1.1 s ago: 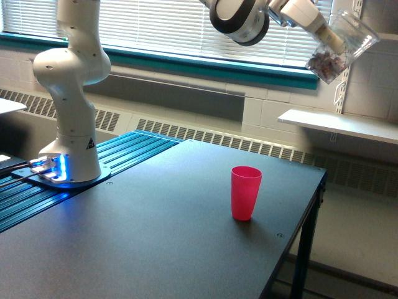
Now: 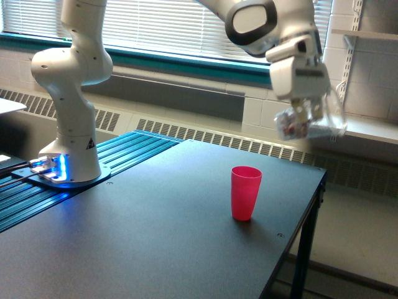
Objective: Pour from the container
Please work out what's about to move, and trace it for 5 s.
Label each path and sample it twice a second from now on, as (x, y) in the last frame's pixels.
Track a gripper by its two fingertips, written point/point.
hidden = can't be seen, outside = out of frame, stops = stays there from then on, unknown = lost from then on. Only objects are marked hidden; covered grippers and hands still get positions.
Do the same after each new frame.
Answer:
clear plastic container: (311, 118) (286, 127) (273, 114) (266, 113) (256, 121) (248, 121) (239, 121) (233, 130) (235, 142) (237, 150) (236, 145)
red plastic cup: (245, 192) (245, 192) (245, 192) (245, 192) (245, 192) (245, 192) (245, 192) (246, 194) (249, 196) stops
small wrapped candies: (291, 126) (271, 134) (261, 120) (255, 118) (247, 126) (239, 126) (232, 126) (228, 136) (232, 149) (235, 158) (230, 151)
gripper: (311, 121)/(313, 120) (281, 138)/(283, 138) (274, 111)/(276, 111) (261, 117)/(263, 117) (255, 121)/(257, 122) (247, 122)/(249, 123) (236, 120)/(238, 120) (229, 132)/(231, 132) (229, 159)/(231, 160) (235, 151)/(236, 151) (234, 144)/(236, 145)

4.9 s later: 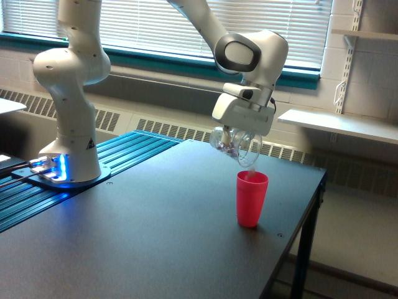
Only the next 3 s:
small wrapped candies: (230, 151) (229, 151) (234, 153) (239, 151) (239, 154) hidden hidden
gripper: (234, 145)/(236, 145) (233, 145)/(235, 146) (233, 145)/(235, 145) (238, 141)/(240, 141) (234, 140)/(236, 141) (231, 137)/(234, 137) (237, 141)/(239, 141)

